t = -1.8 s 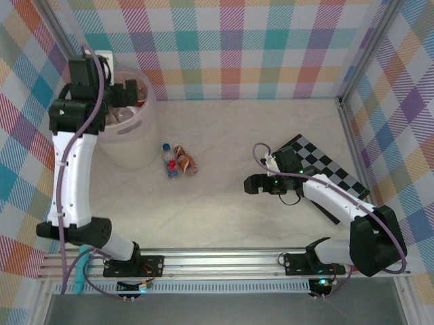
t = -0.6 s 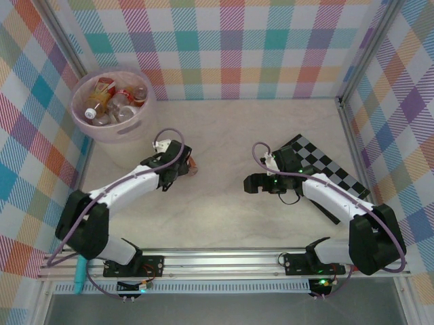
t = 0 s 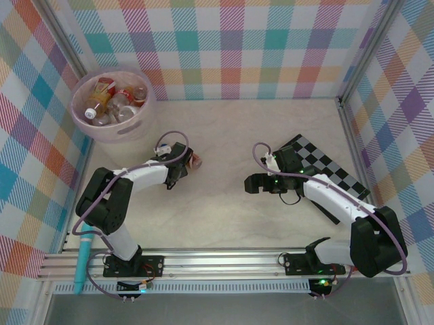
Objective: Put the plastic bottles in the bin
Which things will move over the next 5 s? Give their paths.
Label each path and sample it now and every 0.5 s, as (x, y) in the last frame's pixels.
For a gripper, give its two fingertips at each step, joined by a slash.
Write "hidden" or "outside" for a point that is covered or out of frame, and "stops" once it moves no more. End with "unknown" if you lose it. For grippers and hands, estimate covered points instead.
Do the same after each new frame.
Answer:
clear bottle with blue cap: (170, 160) (170, 160) (179, 143) (163, 114) (135, 91) (122, 91) (120, 94) (119, 93) (117, 90) (119, 90) (120, 89)
left gripper: (161, 162)/(180, 159) (163, 162)/(176, 160) (172, 143)/(186, 145) (154, 114)/(172, 116) (125, 92)/(143, 93) (111, 88)/(129, 91) (106, 87)/(126, 95) (104, 85)/(124, 93) (102, 85)/(121, 90) (100, 87)/(123, 93) (76, 85)/(100, 81)

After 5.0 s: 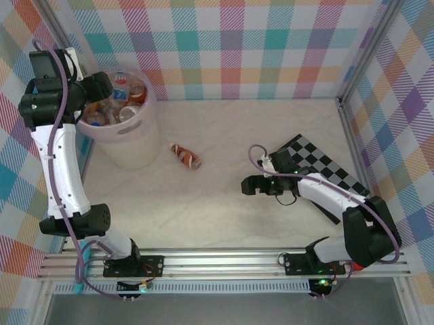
brown-labelled coffee bottle: (186, 156) (186, 156) (186, 156) hidden hidden hidden (194, 142) (142, 120) (91, 98) (95, 101) (99, 103)
left gripper: (76, 85)/(100, 81) (108, 128)/(132, 126) (137, 156)/(160, 153) (163, 161)/(182, 152) (181, 163)/(195, 151) (188, 159)/(199, 150) (188, 148)/(201, 138) (135, 125)/(150, 116) (82, 102)/(99, 94) (79, 102)/(99, 95) (77, 102)/(99, 97)

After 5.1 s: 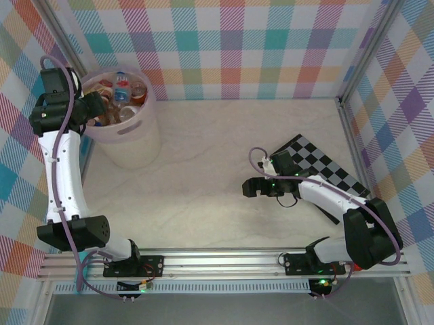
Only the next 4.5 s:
brown-labelled coffee bottle: (99, 103) (101, 94) (100, 97) stops
left gripper: (77, 102)/(99, 97) (79, 98)/(101, 96) (70, 99)/(92, 93) (79, 131)/(101, 125) (94, 170)/(116, 163) (108, 171)/(126, 168) (121, 163)/(137, 161) (125, 159)/(141, 157) (128, 159)/(144, 157) (130, 161)/(146, 158)
right gripper: (259, 165)/(271, 159) (259, 164)/(271, 159) (260, 163)/(271, 158) (268, 155)/(281, 151) (281, 147)/(294, 145) (289, 152)/(303, 151) (289, 152)/(304, 151) (294, 151)/(309, 152) (296, 152)/(310, 153) (296, 154)/(311, 155)

